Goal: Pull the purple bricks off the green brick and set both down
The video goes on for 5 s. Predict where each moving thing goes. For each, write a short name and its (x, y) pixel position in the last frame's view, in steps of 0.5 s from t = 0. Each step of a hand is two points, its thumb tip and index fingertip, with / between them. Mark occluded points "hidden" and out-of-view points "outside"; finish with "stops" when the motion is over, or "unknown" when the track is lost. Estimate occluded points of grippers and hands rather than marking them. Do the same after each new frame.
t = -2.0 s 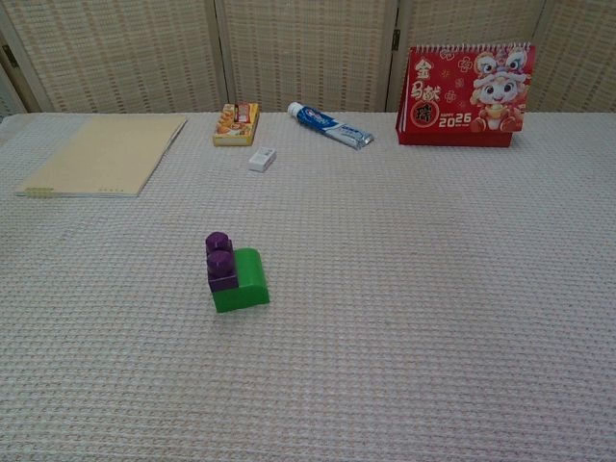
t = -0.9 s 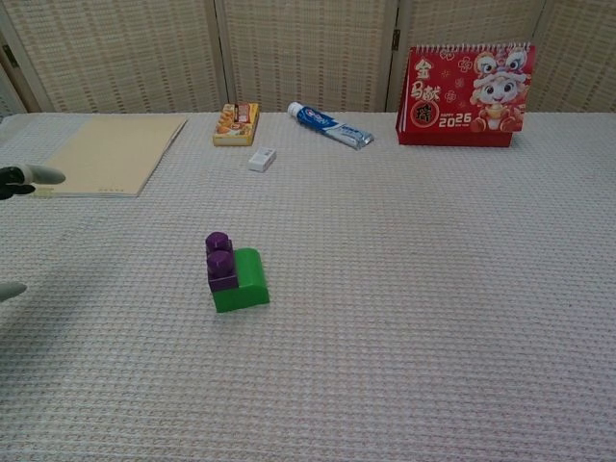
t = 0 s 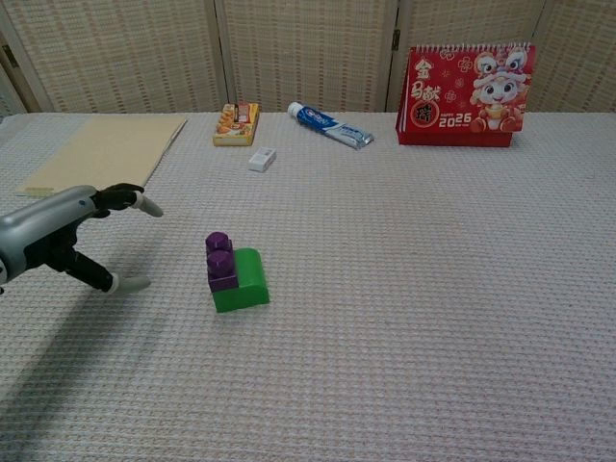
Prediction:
purple brick: (220, 262) (220, 262) (220, 262) (220, 262) (220, 262) (221, 255) (223, 240) (206, 193) (221, 172) (226, 162) (234, 155)
green brick: (240, 279) (240, 279) (240, 279) (240, 279) (240, 279) (241, 274) (245, 258) (236, 216) (252, 194) (258, 185) (267, 178)
left robot hand: (149, 282)/(162, 214) (188, 297)/(194, 238) (217, 289)/(217, 230) (226, 289)/(224, 234) (224, 287)/(218, 237) (226, 280)/(218, 231) (229, 265)/(218, 214) (214, 219)/(197, 172) (230, 195)/(212, 153) (235, 185)/(216, 144) (243, 178)/(223, 136)
right robot hand: outside outside outside outside outside outside outside outside (472, 241)/(435, 169) (386, 229)/(364, 178) (345, 214)/(326, 174)

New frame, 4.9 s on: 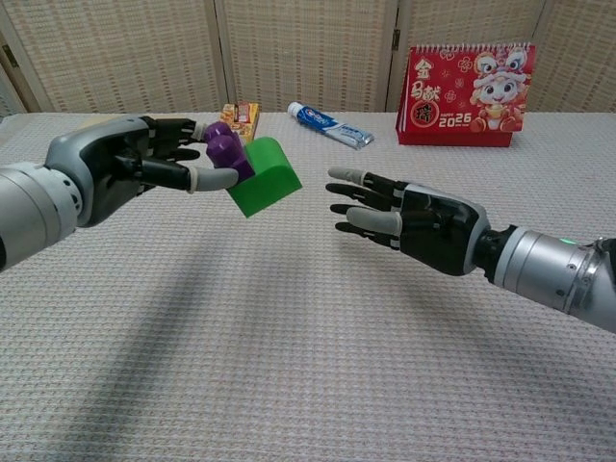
purple brick: (229, 153) (253, 163) (271, 155) (270, 150) (269, 151) (271, 157) (265, 148) (238, 103) (179, 138) (154, 215) (171, 267)
green brick: (262, 176) (286, 185) (302, 178) (302, 174) (303, 175) (307, 178) (313, 181) (326, 188) (370, 187) (451, 221) (475, 243)
left robot hand: (238, 176)/(218, 135) (262, 187)/(243, 143) (280, 178)/(259, 136) (279, 173)/(259, 131) (278, 174)/(258, 134) (280, 178)/(259, 141) (273, 168)/(253, 133) (247, 123)/(226, 90) (183, 162)/(173, 116) (154, 240)/(158, 190) (164, 267)/(177, 199)
right robot hand: (347, 214)/(328, 172) (336, 214)/(316, 181) (313, 222)/(297, 188) (310, 215)/(296, 180) (316, 201)/(304, 169) (321, 191)/(311, 163) (326, 191)/(316, 165) (341, 199)/(330, 170) (387, 205)/(374, 160) (468, 243)/(441, 189) (499, 264)/(465, 206)

